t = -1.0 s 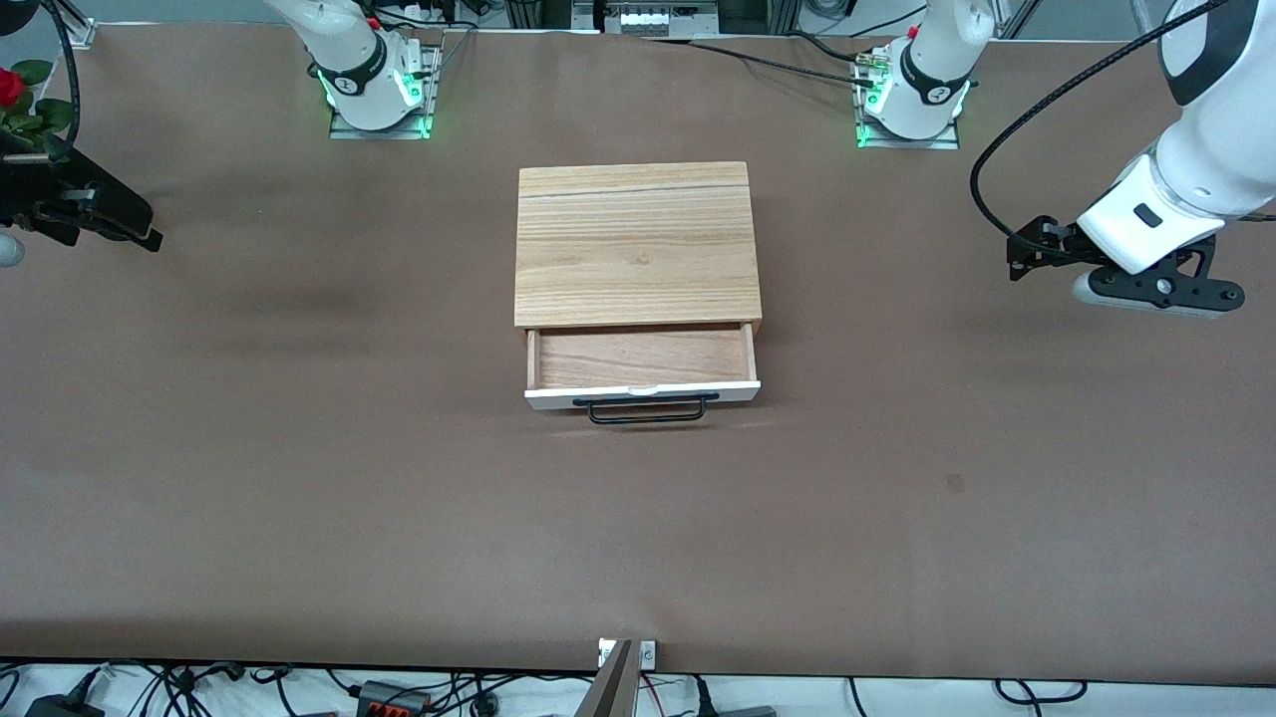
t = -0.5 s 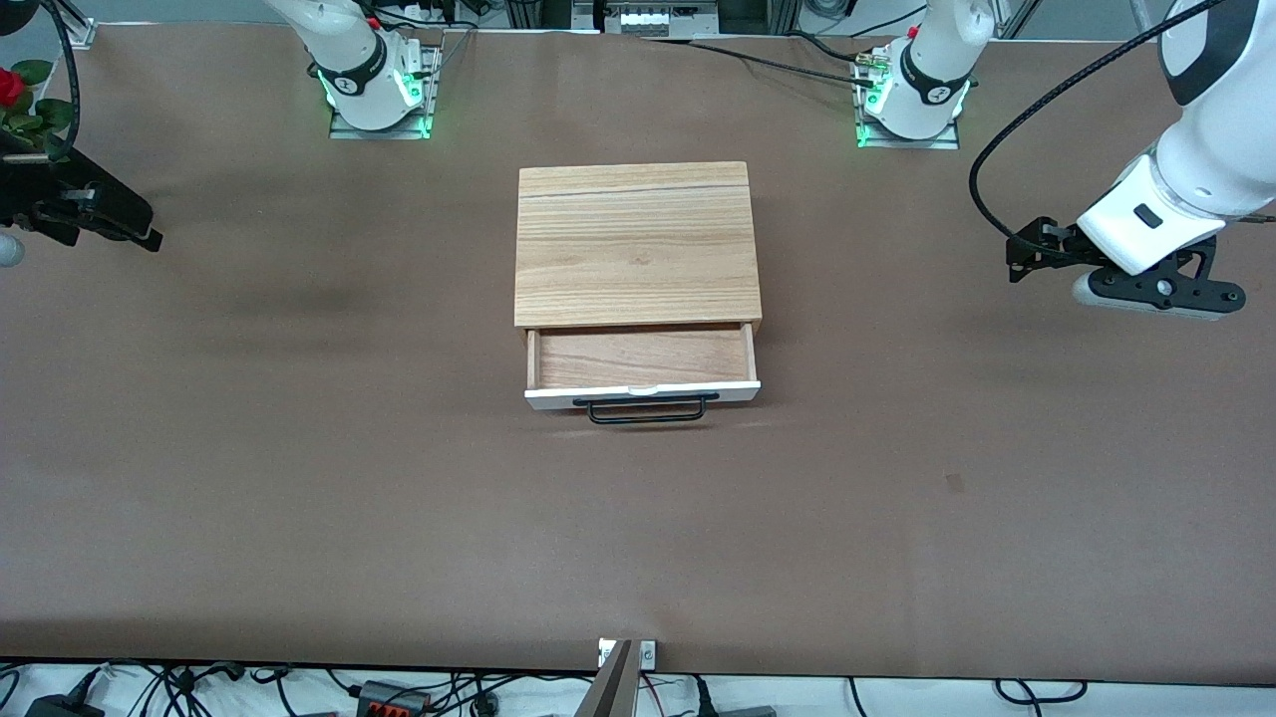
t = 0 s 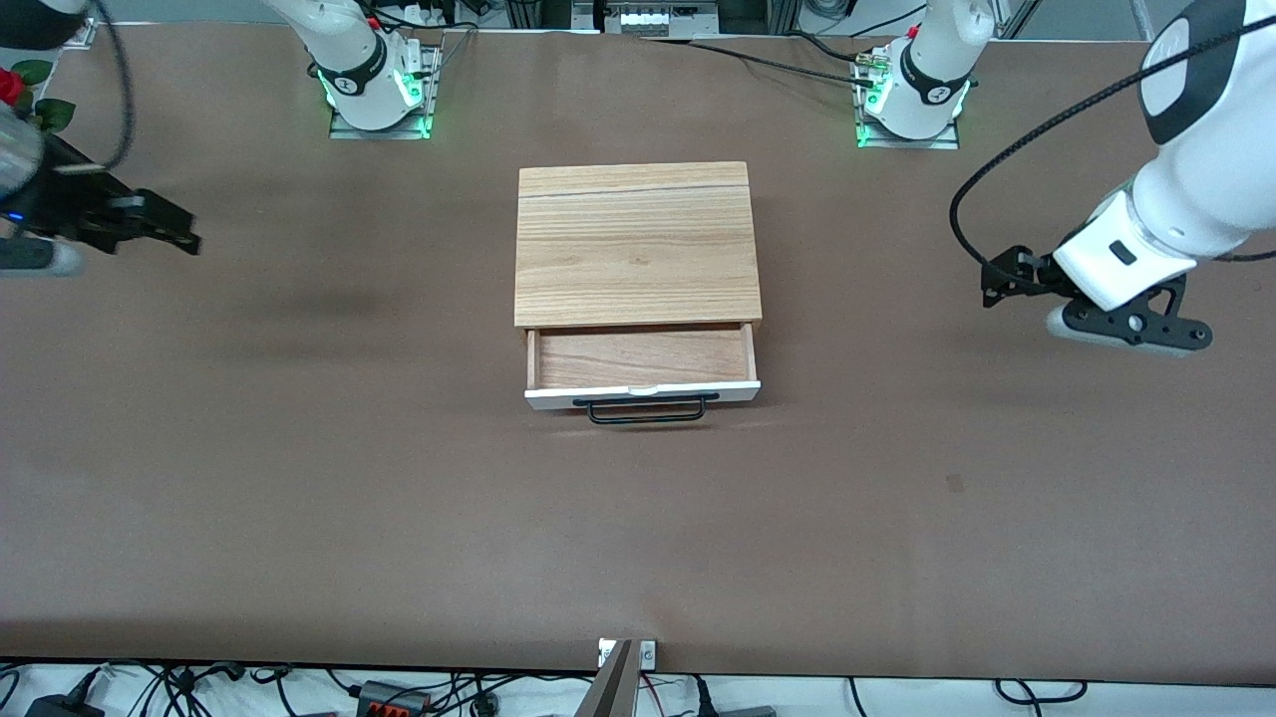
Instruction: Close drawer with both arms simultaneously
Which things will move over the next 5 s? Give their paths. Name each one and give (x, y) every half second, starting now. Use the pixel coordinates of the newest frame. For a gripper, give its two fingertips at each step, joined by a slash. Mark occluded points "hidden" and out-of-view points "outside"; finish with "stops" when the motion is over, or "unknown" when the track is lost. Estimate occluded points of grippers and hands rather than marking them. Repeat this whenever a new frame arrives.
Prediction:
white-fronted drawer with black handle: (642, 345) (642, 345) (642, 345) (642, 345) (642, 344) (642, 342) (642, 334) (642, 318) (640, 306) (640, 292) (638, 285)
robot's left gripper: (985, 303)/(1062, 316) (915, 373)/(983, 388) (796, 415)/(854, 434) (762, 413)/(817, 429) (738, 399)/(791, 416) (738, 395)/(791, 413) (735, 385)/(787, 403) (731, 362)/(782, 381) (715, 348)/(764, 367) (708, 340)/(756, 357) (708, 330)/(756, 347)
robot's right gripper: (121, 249)/(197, 249) (268, 331)/(331, 323) (392, 424)/(450, 417) (500, 431)/(554, 424) (519, 425)/(573, 415) (521, 422)/(574, 412) (523, 413)/(575, 404) (526, 398)/(579, 388) (525, 382)/(576, 373) (517, 368)/(568, 359) (516, 355)/(567, 346)

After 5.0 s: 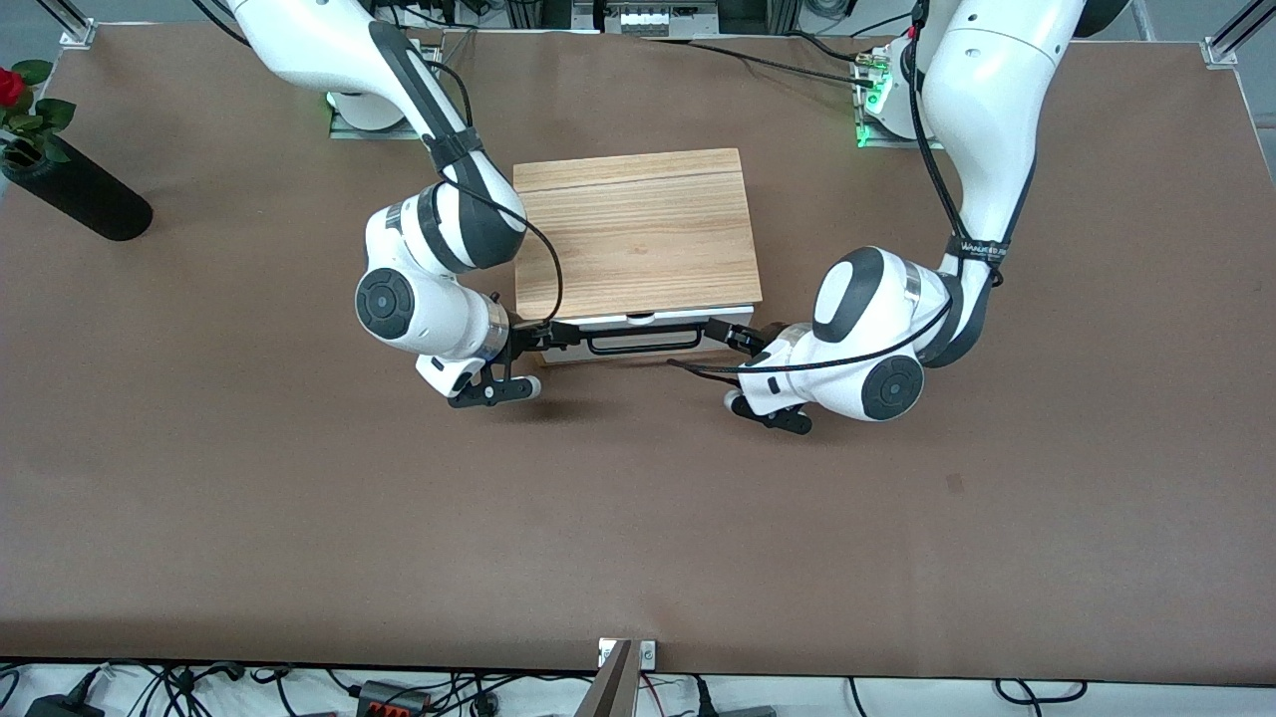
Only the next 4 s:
robot's left gripper: (708, 329)/(756, 346) (710, 322)/(758, 339) (710, 322)/(757, 339) (731, 351)/(780, 367) (809, 390)/(863, 405) (915, 355)/(984, 372) (1046, 345)/(1126, 356) (1030, 281)/(1111, 286) (1006, 260)/(1083, 266)
robot's right gripper: (516, 354)/(567, 345) (513, 348)/(564, 340) (495, 354)/(547, 345) (406, 355)/(470, 344) (241, 318)/(318, 317) (152, 281)/(230, 279) (148, 259)/(222, 258) (115, 251)/(188, 257) (113, 251)/(186, 257)

